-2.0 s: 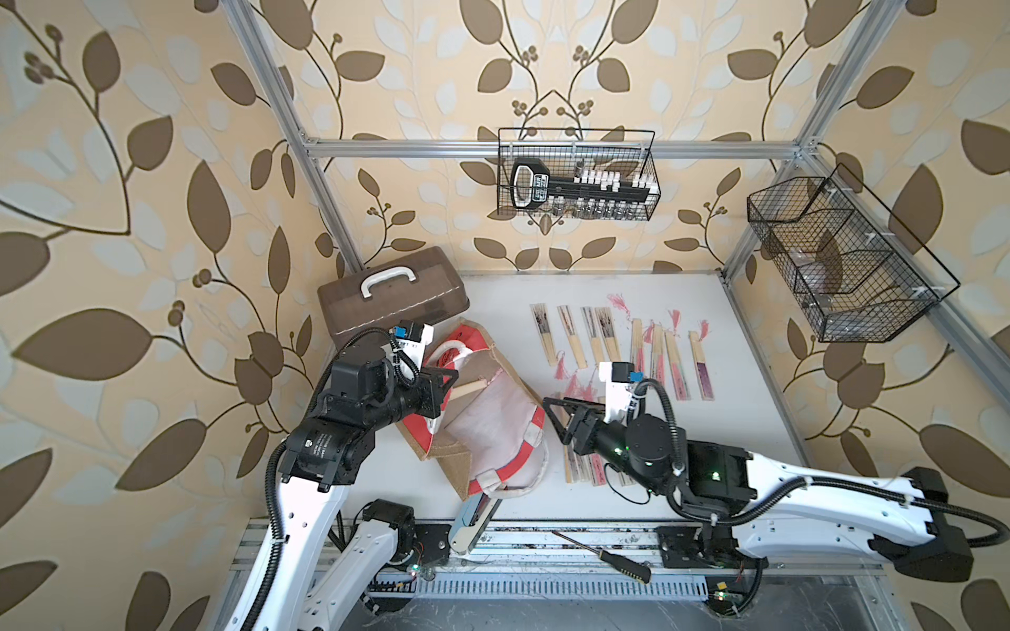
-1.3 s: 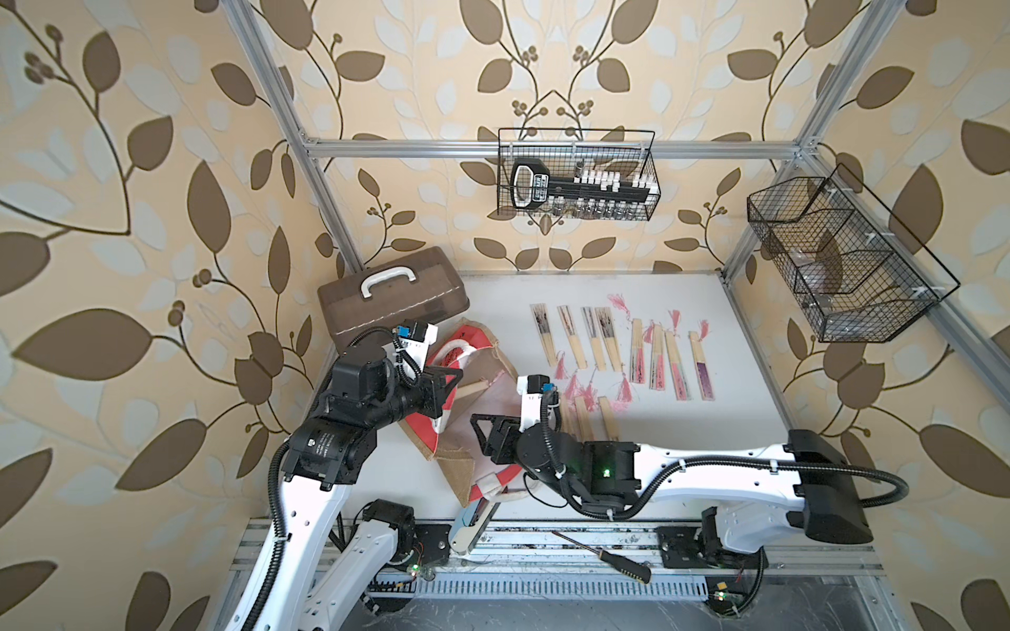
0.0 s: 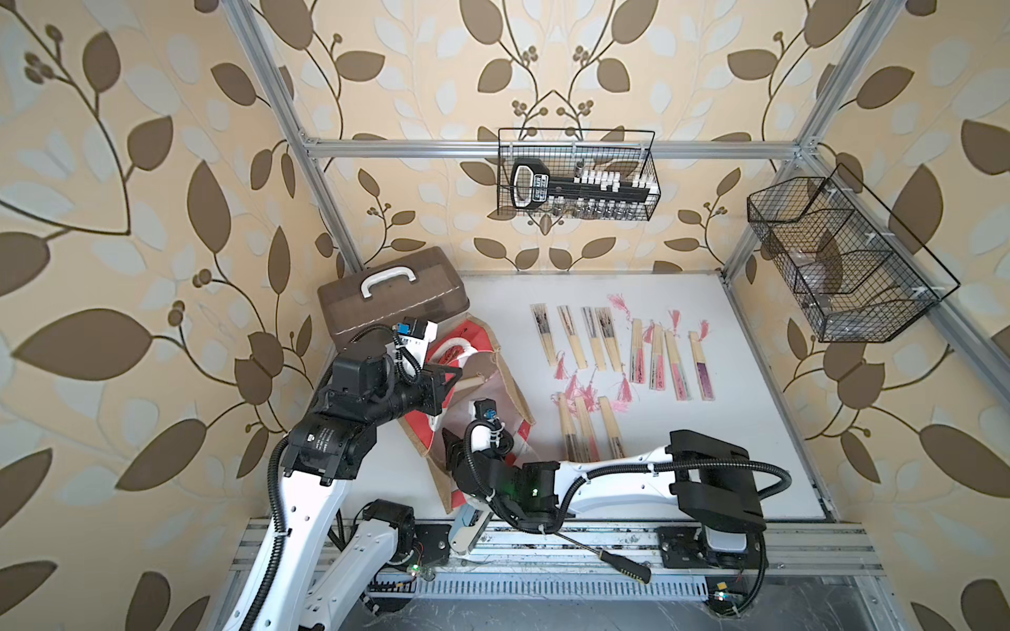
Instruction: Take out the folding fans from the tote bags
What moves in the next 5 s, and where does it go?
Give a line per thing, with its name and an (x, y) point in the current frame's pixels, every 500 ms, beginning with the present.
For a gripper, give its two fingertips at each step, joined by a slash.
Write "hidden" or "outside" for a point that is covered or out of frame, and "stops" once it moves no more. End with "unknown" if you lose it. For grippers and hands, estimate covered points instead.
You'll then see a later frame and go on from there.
red and burlap tote bag: (469, 412) (469, 412) (472, 409) (477, 409) (481, 405) (486, 403) (489, 399) (491, 398) (490, 397) (483, 395) (481, 390)
robot's right gripper: (445, 430)/(472, 423) (452, 408)/(475, 413) (446, 401)/(466, 417) (449, 390)/(462, 410) (450, 381)/(458, 402) (448, 379)/(454, 397) (452, 372)/(455, 383) (455, 369)/(457, 377) (455, 368)/(457, 375) (461, 372)/(462, 378) (465, 379)/(467, 385)

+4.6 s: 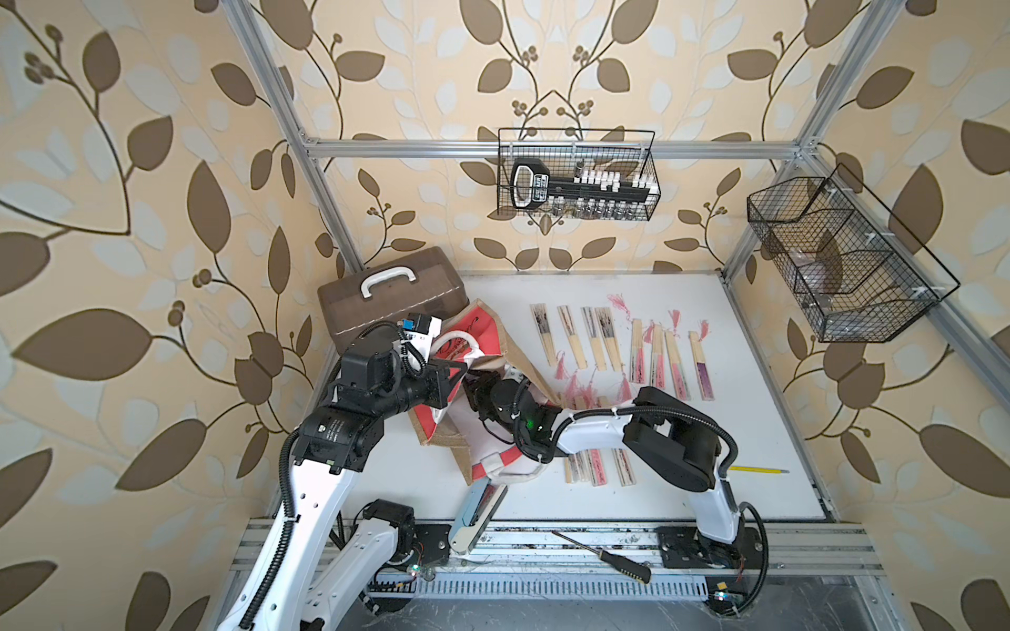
purple bamboo folding fan: hidden hidden (494, 393) (510, 388) (551, 378) (602, 376) (620, 401) (638, 425) (646, 437) stops
robot's left gripper: (464, 366)/(465, 366) (453, 361)/(454, 361) (450, 365)/(452, 365) (450, 364)/(451, 364) (457, 361)/(458, 361) (440, 356)/(461, 354) (421, 335)/(452, 335) (415, 341)/(448, 344) (358, 370)/(402, 353) (356, 399)/(397, 378) (363, 402)/(404, 385)
robot's right gripper: (461, 372)/(463, 378) (469, 380)/(470, 386) (485, 391)/(487, 397) (499, 389)/(502, 394) (534, 378)/(537, 381) (606, 392)/(613, 394) (638, 432)/(647, 432) (643, 443)/(652, 442) (630, 448)/(661, 444) (656, 372)/(700, 376) (694, 389)/(735, 403)

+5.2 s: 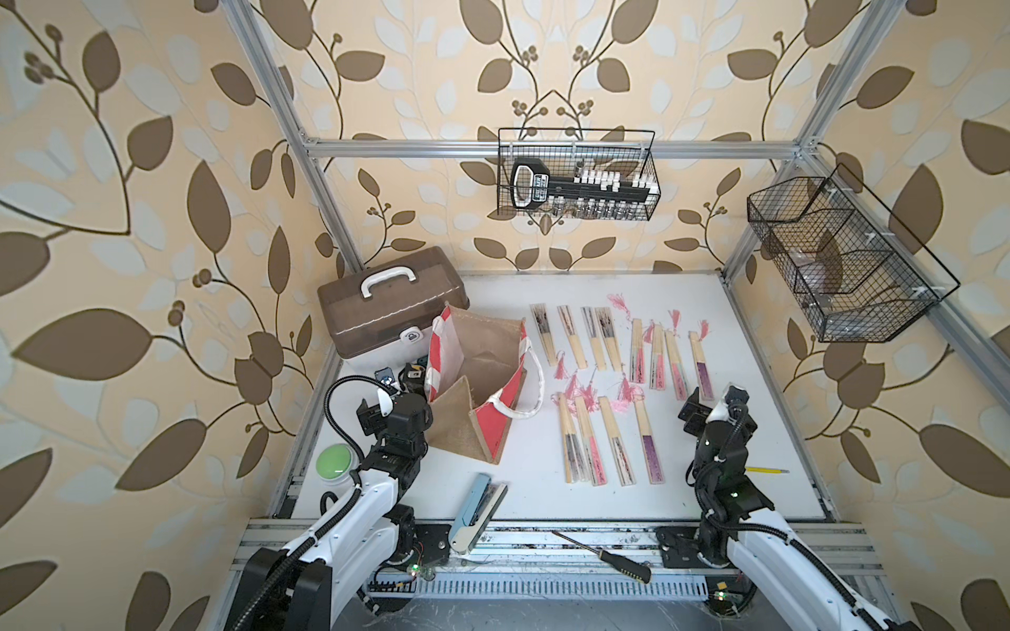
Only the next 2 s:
red and burlap tote bag: (477, 385) (481, 374) (481, 364) stops
robot's left gripper: (366, 401)/(407, 386) (378, 386)/(418, 375) (388, 370)/(427, 362) stops
robot's right gripper: (697, 390)/(737, 405) (698, 370)/(736, 384) (674, 372)/(710, 378) (670, 363)/(711, 370) (668, 365)/(709, 371)

